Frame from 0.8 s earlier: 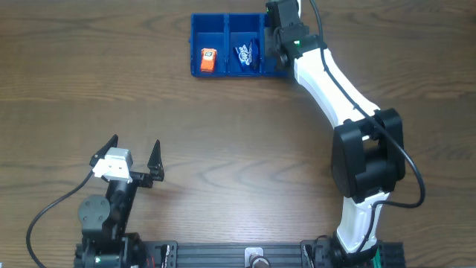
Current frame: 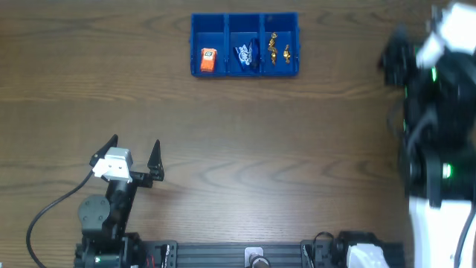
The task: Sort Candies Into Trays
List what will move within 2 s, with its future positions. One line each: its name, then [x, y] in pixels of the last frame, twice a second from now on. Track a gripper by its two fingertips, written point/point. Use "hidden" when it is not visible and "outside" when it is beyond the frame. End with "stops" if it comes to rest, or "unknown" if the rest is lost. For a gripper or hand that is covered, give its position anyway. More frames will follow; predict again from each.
right gripper: [400, 26]/[436, 7] [349, 125]/[398, 130] [329, 134]/[373, 135] stops

